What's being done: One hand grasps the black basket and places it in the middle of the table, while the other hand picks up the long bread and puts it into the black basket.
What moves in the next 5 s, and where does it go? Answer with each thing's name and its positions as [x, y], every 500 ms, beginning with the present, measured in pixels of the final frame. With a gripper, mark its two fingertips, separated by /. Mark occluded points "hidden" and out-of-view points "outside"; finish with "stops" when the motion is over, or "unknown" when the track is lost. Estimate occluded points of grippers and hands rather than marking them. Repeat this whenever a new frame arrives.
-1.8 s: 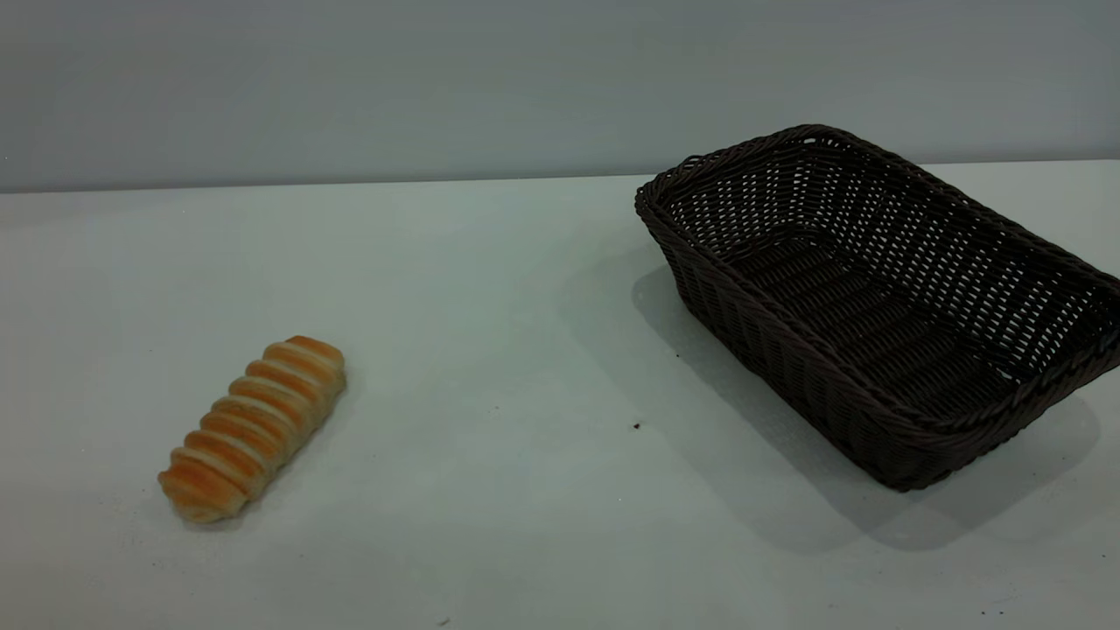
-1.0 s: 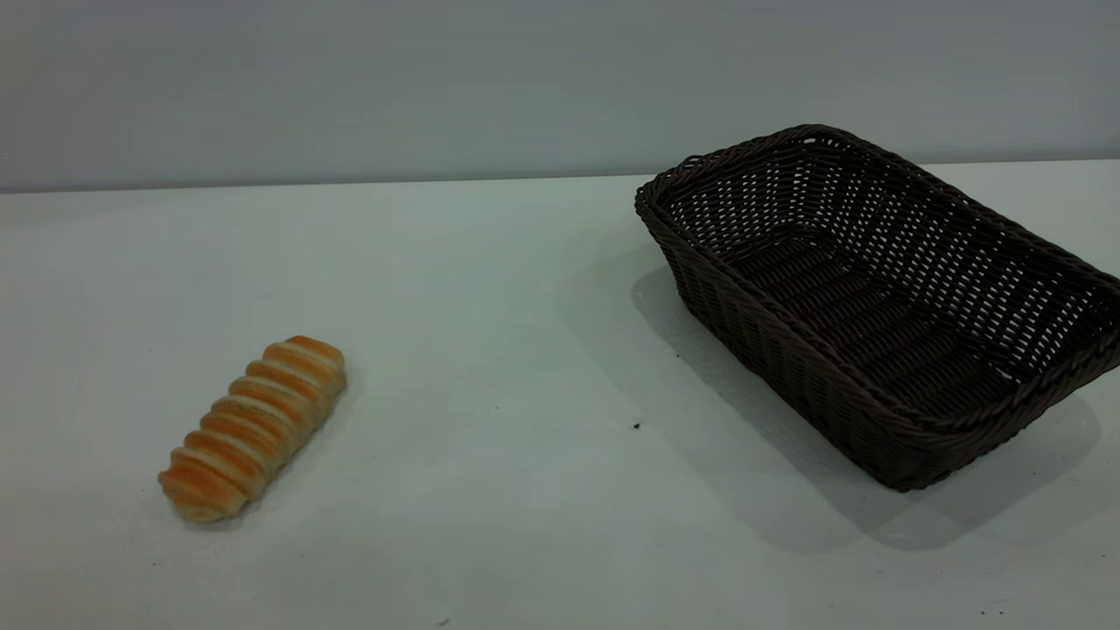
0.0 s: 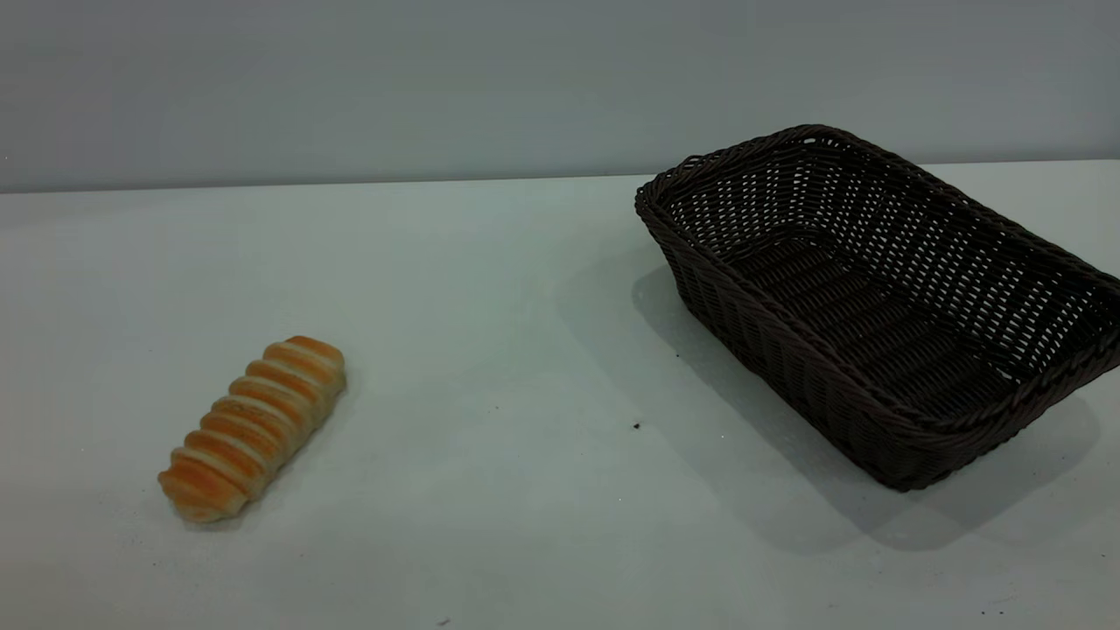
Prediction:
black wicker basket: [884, 303] [884, 303] [884, 303] [884, 303] [880, 299] [858, 291] [812, 311] [664, 396] [557, 402] [505, 411] [504, 418]
robot's right gripper: outside outside outside [1090, 325]/outside [1037, 340]/[1104, 379] [986, 388]/[1042, 427] [975, 400]/[988, 409] [847, 429]/[859, 434] [706, 414]/[717, 417] [688, 403]/[729, 415] [784, 255]/[837, 283]

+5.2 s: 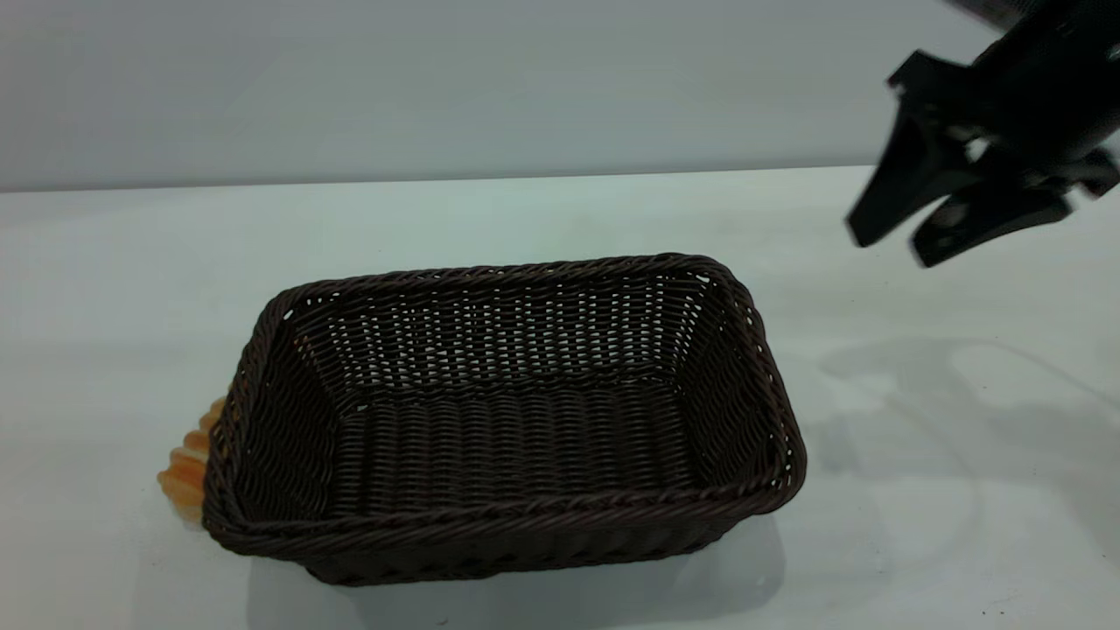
long ridged bread: [255, 429] [255, 429] [255, 429] [255, 429] [255, 429] [255, 429] [255, 429] [248, 430] [202, 396] [119, 304] [188, 236]
robot's left gripper: outside outside outside outside/[16, 347] [83, 292]/[105, 360] [140, 376]/[155, 441] [177, 450]/[188, 504] [195, 483]/[200, 516] [152, 409]/[155, 413] [70, 294]/[75, 297] [157, 192]/[162, 193]
robot's right gripper: [864, 227]/[920, 247] [1092, 146]/outside outside outside outside outside outside outside stops

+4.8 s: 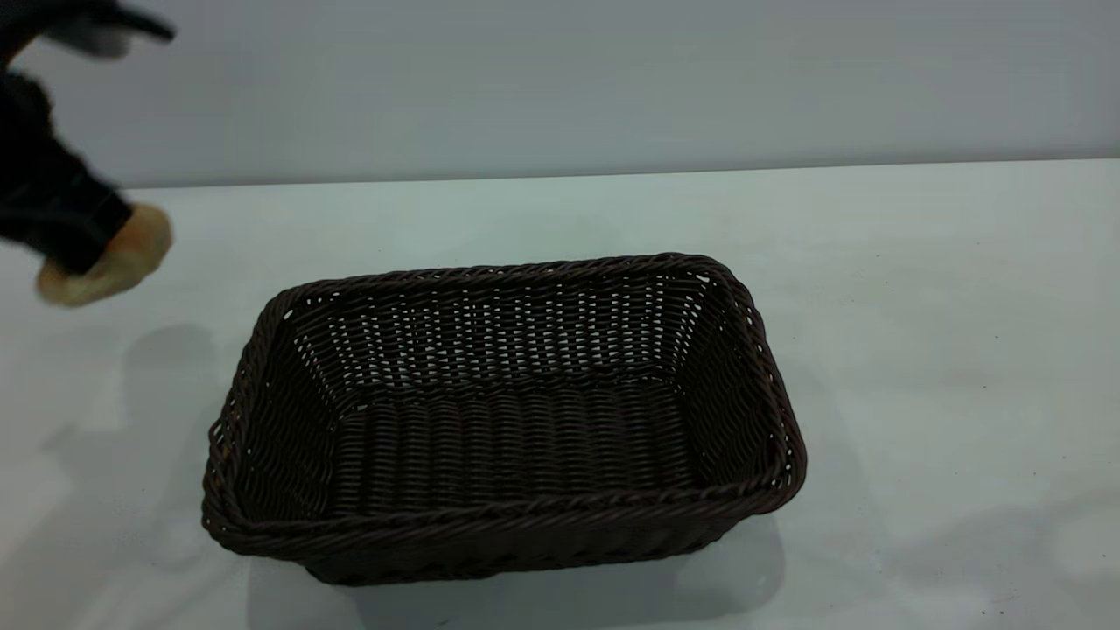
long ridged bread: [103, 254] [315, 210] [369, 287] [361, 402] [367, 465] [376, 476] stops
robot's left gripper: [75, 241]/[80, 244] [282, 184]/[288, 186] [328, 261]/[333, 263] [310, 287]/[319, 290] [301, 289]/[346, 303] [269, 256]/[316, 275] [155, 77]/[209, 103] outside outside outside outside

